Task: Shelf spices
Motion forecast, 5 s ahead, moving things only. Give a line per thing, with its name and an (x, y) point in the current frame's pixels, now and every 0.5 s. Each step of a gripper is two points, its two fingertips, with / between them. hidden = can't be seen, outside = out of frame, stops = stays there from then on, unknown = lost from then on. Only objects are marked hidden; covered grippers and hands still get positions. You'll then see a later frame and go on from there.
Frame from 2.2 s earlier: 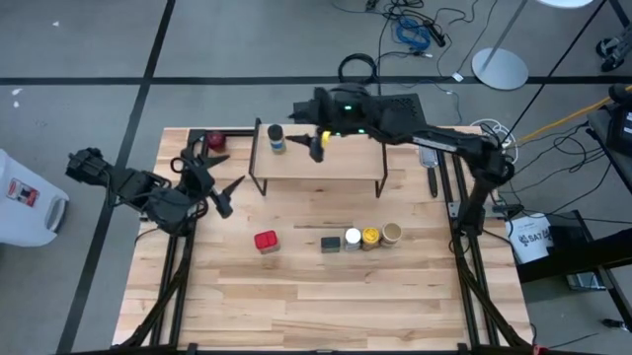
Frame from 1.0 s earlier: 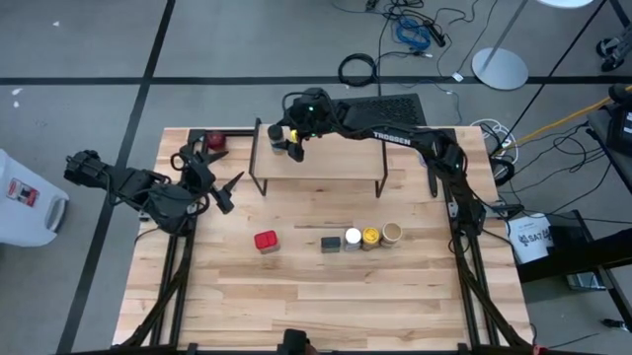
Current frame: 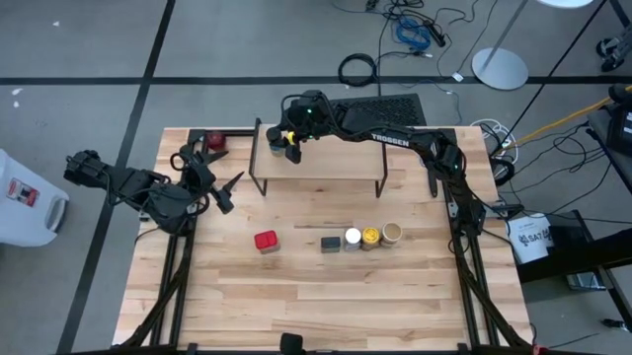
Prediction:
black-lidded spice jar with blue label: (275, 141) (280, 150) (287, 166) (302, 204) (309, 241) (302, 254) (292, 250) (287, 246) stops
robot's right gripper: (272, 142)/(274, 131) (273, 148)/(275, 136) (285, 164)/(285, 152) (297, 205)/(294, 193) (305, 243)/(300, 229) (297, 265)/(293, 252) (288, 253)/(286, 239) (281, 251)/(280, 237) (285, 245)/(284, 232) stops

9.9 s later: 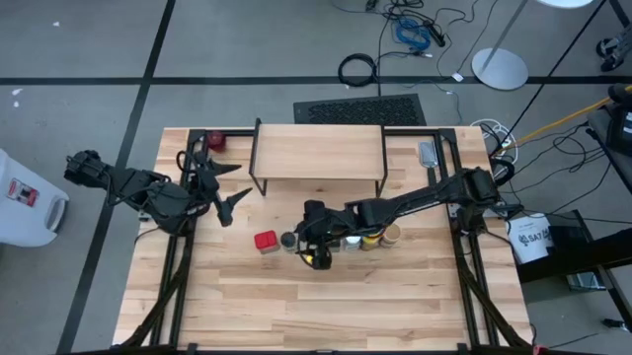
robot's left gripper: (243, 166)/(253, 188) (244, 167)/(254, 189) (259, 178)/(267, 202) (269, 190)/(276, 214) (269, 202)/(275, 225) (283, 210)/(287, 236) (283, 209)/(288, 234) (283, 199)/(290, 224) (283, 197)/(291, 221) (268, 218)/(275, 239) (267, 229)/(275, 251)
robot's right gripper: (296, 250)/(295, 232) (326, 253)/(327, 234) (352, 250)/(355, 229) (373, 255)/(378, 235) (390, 257)/(395, 236) (408, 260)/(413, 242) (414, 244)/(417, 232) (407, 250)/(407, 237) (403, 255)/(404, 241) stops

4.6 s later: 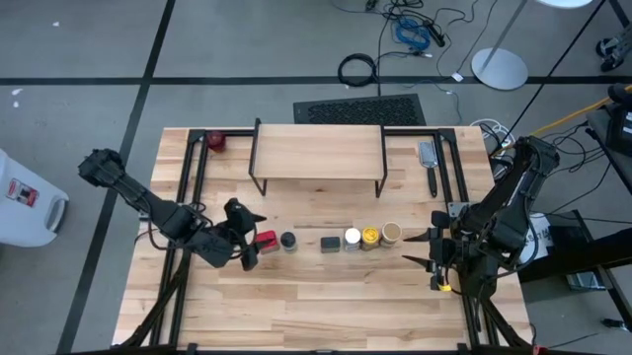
robot's left gripper: (267, 219)/(274, 240) (266, 231)/(275, 253) (262, 225)/(272, 249) (261, 225)/(271, 249) (261, 230)/(270, 255) (264, 233)/(271, 255) (264, 236)/(270, 255) (268, 240)/(273, 259) (268, 240)/(273, 260) stops

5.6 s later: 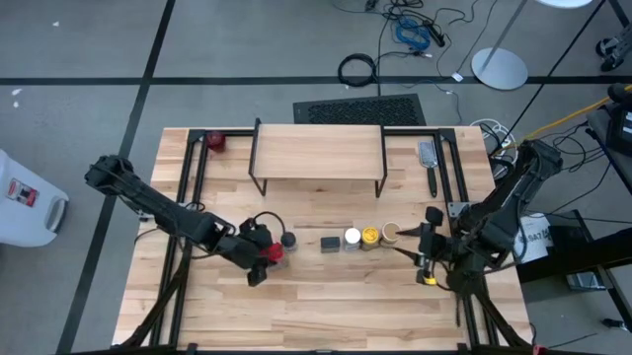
red-lidded spice container: (275, 257) (283, 260) (290, 256) (293, 248) (294, 245) (299, 241) (300, 241) (300, 242) (299, 239) (303, 226) (328, 173)
robot's left gripper: (273, 249)/(276, 263) (284, 254)/(285, 270) (292, 242)/(294, 258) (292, 240)/(294, 256) (293, 236)/(296, 252) (299, 231)/(301, 247) (300, 232)/(302, 247) (301, 232)/(303, 248) (302, 216)/(307, 242) (294, 188)/(305, 216) (283, 167)/(299, 195)
robot's right gripper: (394, 246)/(396, 233) (358, 265)/(358, 251) (323, 270)/(321, 248) (309, 256)/(309, 234) (305, 256)/(303, 235) (305, 251)/(304, 233) (305, 249)/(304, 235) (305, 249)/(304, 235) (304, 247)/(303, 234) (307, 237)/(306, 223) (331, 180)/(333, 167)

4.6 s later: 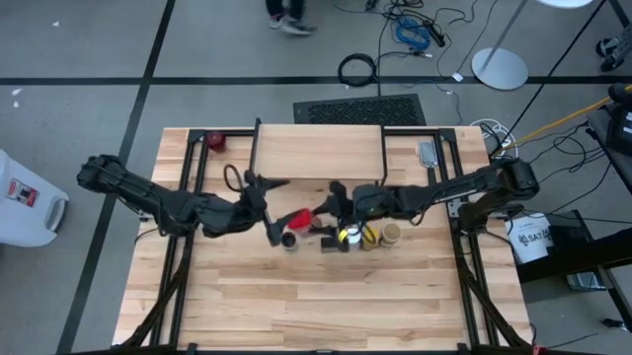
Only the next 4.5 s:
red-lidded spice container: (304, 223) (334, 167) (359, 148) (361, 152) (364, 151) (369, 152) stops
robot's left gripper: (291, 181)/(303, 209) (283, 168)/(299, 195) (284, 172)/(299, 201) (284, 173)/(299, 202) (284, 173)/(299, 202) (284, 173)/(299, 202) (284, 174)/(299, 203) (287, 177)/(300, 207) (287, 177)/(300, 207) (289, 208)/(297, 234)
robot's right gripper: (309, 228)/(309, 214) (338, 168)/(341, 155) (360, 156)/(364, 144) (362, 158)/(365, 146) (366, 156)/(369, 145) (369, 157)/(373, 144) (373, 158)/(376, 145) (376, 159)/(379, 146) (375, 160)/(379, 143) (392, 155)/(398, 137)

